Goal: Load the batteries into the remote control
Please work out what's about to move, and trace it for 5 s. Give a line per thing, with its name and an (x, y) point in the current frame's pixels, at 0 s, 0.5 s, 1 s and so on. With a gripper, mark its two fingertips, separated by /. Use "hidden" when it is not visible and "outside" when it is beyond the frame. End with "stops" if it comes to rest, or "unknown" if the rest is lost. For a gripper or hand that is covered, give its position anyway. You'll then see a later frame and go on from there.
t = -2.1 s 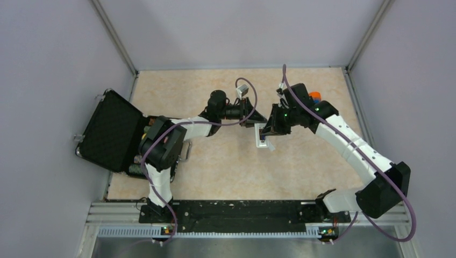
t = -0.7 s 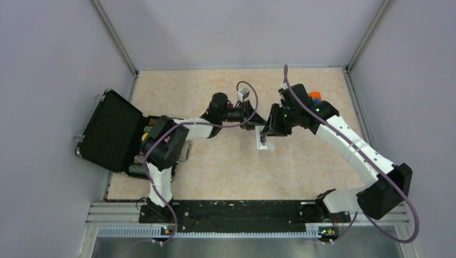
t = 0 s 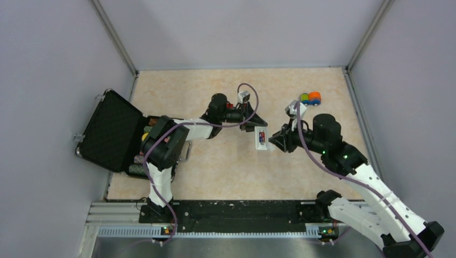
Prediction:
white remote control: (261, 137) (261, 135) (261, 135) (261, 135) (260, 136) (257, 139) (245, 138) (228, 141) (221, 136) (219, 136) (216, 135)
robot's left gripper: (267, 128)/(268, 125) (267, 126)/(268, 123) (267, 126)/(268, 123) (267, 125)/(268, 122) (267, 127)/(268, 124) (264, 128)/(265, 126) (247, 123)/(249, 122) (226, 128)/(228, 127) (216, 122)/(218, 121) (212, 124)/(214, 122) (210, 123)/(213, 122)
robot's right gripper: (269, 138)/(272, 135) (260, 139)/(261, 136) (261, 137)/(262, 136) (260, 137)/(260, 137) (259, 134)/(259, 134) (259, 132)/(260, 131) (266, 116)/(275, 114) (269, 144)/(275, 145) (266, 139)/(270, 142) (265, 140)/(267, 142) (264, 137)/(267, 140)

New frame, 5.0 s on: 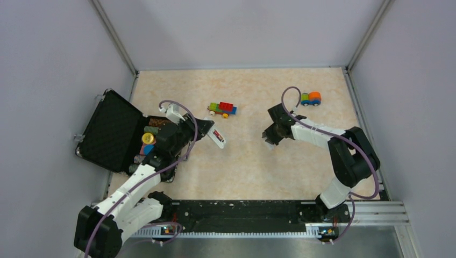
white remote control: (216, 135) (214, 135) (212, 134) (211, 133) (211, 132) (217, 125) (235, 106) (242, 96) (246, 91) stops
white battery cover: (270, 145) (270, 145) (270, 144) (271, 143) (271, 140) (270, 120) (260, 92) (254, 87) (249, 86) (247, 88) (246, 90)
robot's left gripper: (210, 123)/(212, 121) (207, 123)/(210, 121) (206, 122)/(208, 121) (204, 120)/(207, 119) (203, 121)/(206, 119) (210, 114)/(212, 112) (230, 96)/(231, 93) (242, 84)/(241, 81) stops
robot's right gripper: (264, 137)/(266, 139) (265, 138)/(267, 140) (265, 137)/(266, 138) (264, 137)/(266, 139) (266, 137)/(266, 138) (270, 117)/(270, 117) (259, 87)/(259, 87) (250, 80)/(250, 80) (244, 83)/(244, 83) stops

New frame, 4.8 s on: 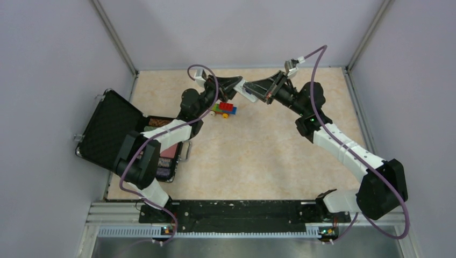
white remote control: (246, 91) (244, 93) (244, 95) (244, 95) (244, 99) (242, 109) (242, 120) (240, 123) (238, 124) (238, 149) (235, 158)
robot's left gripper: (243, 81)/(242, 77) (242, 84)/(241, 80) (240, 85)/(239, 82) (239, 85)/(238, 82) (239, 90)/(238, 86) (237, 99)/(237, 96) (239, 112)/(240, 109) (240, 115)/(241, 112) (236, 124)/(240, 111) (199, 138)/(207, 123) (179, 146)/(188, 131)
robot's right gripper: (244, 84)/(244, 84) (245, 87)/(245, 88) (250, 91)/(250, 92) (253, 96)/(253, 96) (256, 98)/(257, 102) (251, 97)/(265, 98) (237, 133)/(253, 120) (238, 133)/(249, 124) (239, 135)/(247, 129) (243, 162)/(249, 154) (239, 168)/(242, 159)

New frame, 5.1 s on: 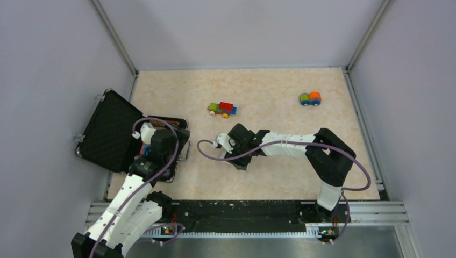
robot's left gripper: (178, 146)/(187, 131) (178, 146)/(187, 131) (188, 146)/(197, 132) (190, 146)/(200, 133) (188, 144)/(196, 130) (193, 144)/(201, 131) (206, 148)/(210, 143) stops
robot's right gripper: (238, 167)/(241, 158) (239, 169)/(245, 153) (247, 164)/(258, 156) (257, 181)/(269, 174) (261, 180)/(264, 178) (255, 172)/(258, 170) (244, 162)/(246, 159) stops

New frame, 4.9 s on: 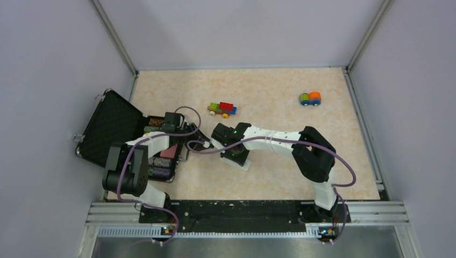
white remote control: (235, 161) (235, 161) (235, 161) (235, 161) (235, 161) (235, 161) (235, 161) (235, 161) (234, 160) (225, 132) (213, 108)
robot's left gripper: (209, 147)/(212, 142) (209, 147)/(212, 142) (209, 147)/(212, 142) (208, 147)/(212, 142) (207, 149)/(211, 144) (207, 149)/(211, 144) (200, 142)/(207, 136) (186, 143)/(195, 132) (178, 143)/(190, 129) (188, 122)/(198, 113) (207, 103)/(214, 103)
robot's right gripper: (242, 163)/(243, 160) (241, 165)/(243, 160) (237, 167)/(243, 154) (241, 160)/(242, 158) (240, 161)/(241, 160) (240, 162)/(240, 161) (232, 161)/(242, 151) (238, 170)/(245, 157) (239, 167)/(243, 160) (226, 132)/(231, 129) (214, 115)/(215, 115)

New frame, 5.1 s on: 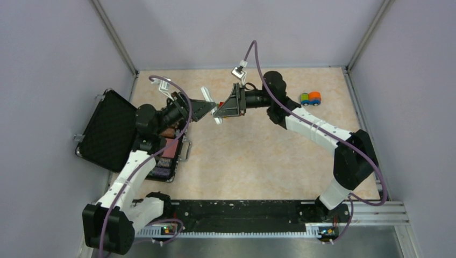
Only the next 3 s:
white remote control: (211, 105) (211, 107) (208, 114) (219, 143) (220, 147) stops
robot's left gripper: (207, 102)/(214, 103) (213, 99)/(216, 99) (205, 111)/(213, 107) (213, 140)/(224, 137) (214, 146)/(225, 143) (204, 138)/(223, 134) (166, 133)/(185, 128)
robot's right gripper: (214, 115)/(214, 116) (213, 115)/(213, 116) (237, 111)/(247, 119) (257, 126)/(273, 133) (265, 127)/(284, 133) (283, 123)/(304, 129) (329, 110)/(354, 121)

